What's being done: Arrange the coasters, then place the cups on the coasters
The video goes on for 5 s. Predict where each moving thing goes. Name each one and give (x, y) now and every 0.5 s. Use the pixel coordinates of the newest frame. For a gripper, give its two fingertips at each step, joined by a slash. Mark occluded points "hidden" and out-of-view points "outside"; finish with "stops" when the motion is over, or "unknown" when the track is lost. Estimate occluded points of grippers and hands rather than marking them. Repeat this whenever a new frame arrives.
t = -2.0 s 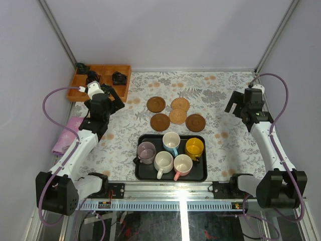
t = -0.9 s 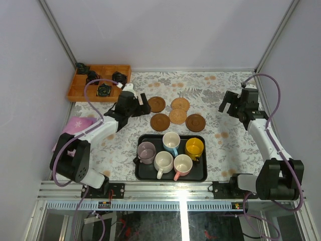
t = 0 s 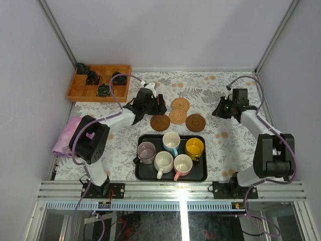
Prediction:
light woven coaster: (180, 105) (180, 105) (180, 105) (180, 105) (185, 104) (204, 103) (214, 106) (216, 109) stops
light woven coaster: (178, 116) (178, 116) (178, 116) (178, 116) (178, 112) (175, 103) (161, 94) (138, 97) (136, 108) (135, 112) (135, 112)
robot's left gripper: (155, 109)/(165, 109) (163, 104)/(169, 104) (176, 109)/(176, 109) (179, 113)/(179, 113) (176, 112)/(177, 113) (172, 102)/(174, 102) (161, 92)/(163, 91) (137, 96)/(139, 95) (137, 106)/(139, 106) (142, 107)/(144, 106) (158, 118)/(160, 118)
robot's right gripper: (212, 114)/(212, 114) (194, 101)/(194, 101) (185, 99)/(185, 99) (180, 103)/(180, 103) (184, 106)/(185, 106) (207, 104)/(207, 104) (213, 108)/(214, 108) (215, 111)/(215, 111) (214, 111)/(216, 111) (207, 110)/(207, 110) (199, 124)/(199, 124)

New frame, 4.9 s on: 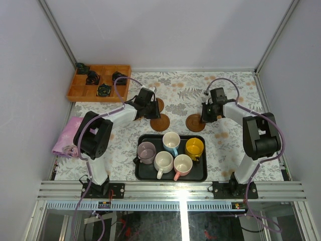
dark brown wooden coaster: (160, 122) (160, 122) (172, 114) (173, 110) stops
dark brown wooden coaster: (196, 123) (196, 123) (194, 113) (194, 110) stops
robot's left gripper: (156, 116)/(159, 116) (162, 120)/(164, 120) (173, 111)/(175, 111) (171, 106)/(173, 106) (168, 95)/(170, 95) (155, 96)/(156, 96) (153, 103)/(154, 103) (149, 108)/(150, 108) (148, 106)/(150, 106) (139, 96)/(140, 96) (133, 105)/(134, 105)
robot's right gripper: (200, 122)/(200, 122) (194, 122)/(194, 122) (192, 111)/(192, 111) (193, 106)/(193, 106) (195, 98)/(195, 98) (201, 98)/(201, 98) (209, 101)/(209, 101) (211, 101)/(211, 101) (212, 101)/(212, 101) (218, 103)/(218, 103) (219, 109)/(219, 109)

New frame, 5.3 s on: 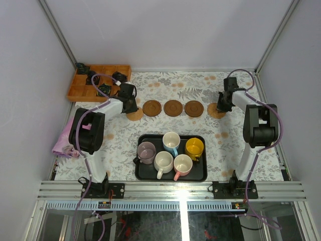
robot's left gripper: (132, 110)/(133, 110) (131, 111)/(132, 111) (128, 109)/(129, 108) (129, 109)/(129, 108) (129, 108)/(130, 108) (129, 107)/(130, 107) (127, 103)/(128, 103) (121, 82)/(126, 81) (114, 85)/(129, 80) (114, 98)/(129, 93) (116, 104)/(130, 99)
robot's right gripper: (219, 112)/(219, 112) (219, 113)/(219, 113) (218, 113)/(218, 113) (217, 112)/(217, 112) (218, 113)/(218, 113) (219, 112)/(219, 112) (219, 108)/(219, 108) (221, 71)/(236, 74) (226, 78)/(237, 81) (225, 107)/(228, 108) (219, 121)/(222, 121)

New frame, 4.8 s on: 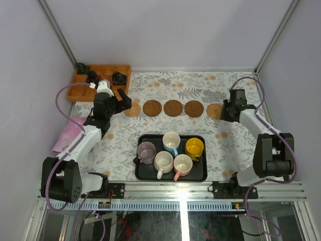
robot's left gripper: (115, 103)/(129, 98) (117, 105)/(131, 100) (117, 106)/(131, 100) (114, 108)/(128, 102) (113, 109)/(127, 103) (113, 109)/(127, 103) (113, 110)/(127, 104) (113, 110)/(127, 104) (114, 110)/(128, 105) (115, 110)/(129, 106) (116, 112)/(130, 108)
robot's right gripper: (221, 118)/(223, 119) (219, 123)/(221, 123) (219, 125)/(221, 125) (219, 125)/(222, 125) (220, 125)/(222, 125) (220, 123)/(222, 123) (219, 119)/(221, 119) (219, 122)/(223, 123) (216, 122)/(229, 125) (208, 137)/(222, 138) (202, 151)/(215, 151)

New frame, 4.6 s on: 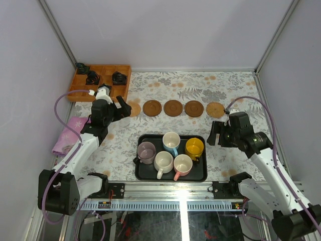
yellow mug: (194, 149) (194, 149) (194, 149) (194, 149) (195, 146) (196, 146) (196, 145) (196, 142) (206, 120) (213, 109) (216, 106)
robot's right gripper: (207, 141)/(222, 142) (199, 155)/(213, 154) (196, 158)/(208, 157) (192, 157)/(202, 156) (197, 159)/(199, 158) (195, 158)/(200, 158) (196, 156)/(199, 156) (197, 153)/(199, 153) (201, 131)/(203, 131) (217, 118)/(219, 118) (216, 116)/(218, 116)

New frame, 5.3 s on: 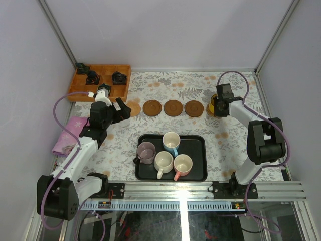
light blue mug: (172, 143) (172, 143) (172, 143) (172, 143) (172, 143) (172, 143) (172, 143) (172, 143) (172, 141) (178, 130) (191, 113)
robot's left gripper: (115, 113)/(130, 109) (115, 114)/(130, 109) (115, 114)/(130, 109) (115, 114)/(130, 109) (115, 114)/(130, 110) (116, 116)/(131, 112) (116, 116)/(131, 111) (116, 115)/(131, 111) (116, 115)/(131, 111) (116, 115)/(131, 111) (106, 114)/(122, 109)
robot's right gripper: (217, 115)/(219, 115) (216, 115)/(218, 115) (216, 115)/(218, 115) (212, 115)/(223, 116) (211, 107)/(226, 108) (181, 130)/(196, 126) (170, 152)/(184, 145) (172, 153)/(182, 148) (174, 153)/(180, 150) (176, 151)/(178, 150) (182, 129)/(184, 129)

